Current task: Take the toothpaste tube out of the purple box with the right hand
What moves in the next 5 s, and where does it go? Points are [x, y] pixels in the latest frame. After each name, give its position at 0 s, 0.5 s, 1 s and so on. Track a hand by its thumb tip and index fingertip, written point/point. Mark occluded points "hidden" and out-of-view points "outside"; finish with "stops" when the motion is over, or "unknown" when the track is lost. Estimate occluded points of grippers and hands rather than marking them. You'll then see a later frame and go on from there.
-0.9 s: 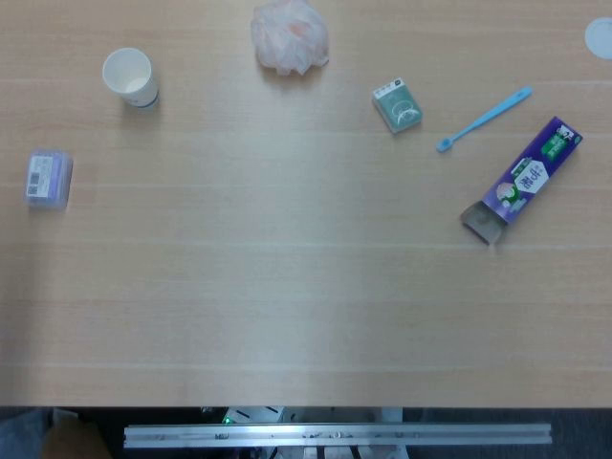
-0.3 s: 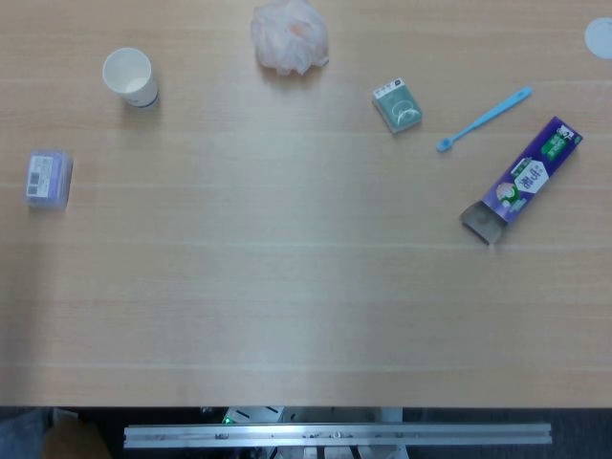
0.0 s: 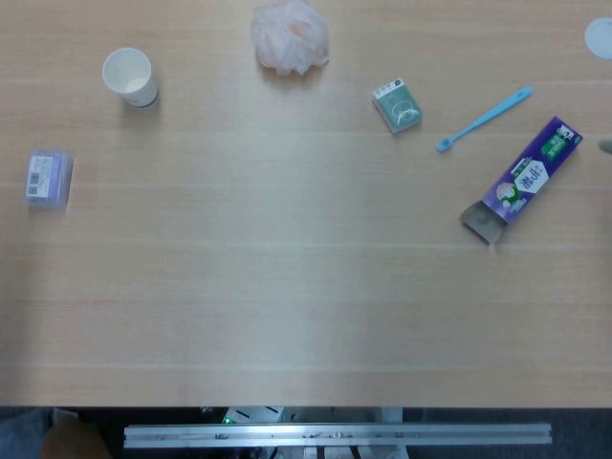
purple toothpaste box: [524, 178] [524, 178] [524, 178] [514, 170] [512, 168] [512, 168] [514, 173] [485, 160] [456, 136] [486, 135] [451, 172]
purple toothpaste tube with white cap: hidden hidden hidden hidden hidden hidden hidden hidden [404, 171] [388, 172] [388, 172]
right robot hand: [610, 220]/[600, 144] [574, 196]/[527, 121] [545, 209]/[491, 144] [492, 203]/[438, 140] [517, 194]/[466, 125] [557, 192]/[522, 130] [557, 193]/[528, 141] [532, 166]/[498, 120] [499, 140]/[459, 95] [529, 142]/[490, 93] [500, 183]/[467, 132]

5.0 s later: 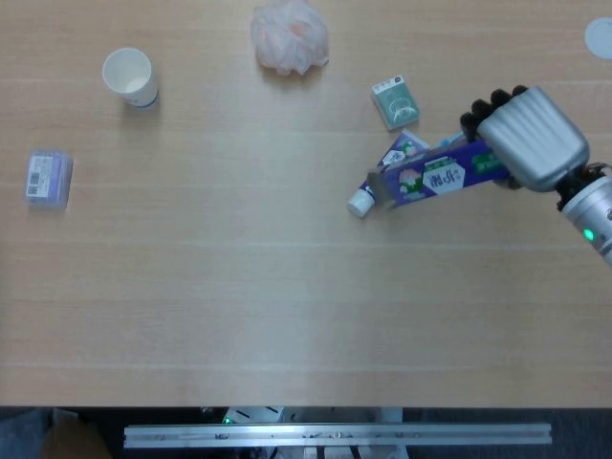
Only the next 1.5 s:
purple toothpaste box: [451, 172] [476, 224] [482, 245] [479, 246]
right robot hand: [500, 183]/[467, 132] [527, 233]/[498, 186] [553, 237]/[519, 164] outside

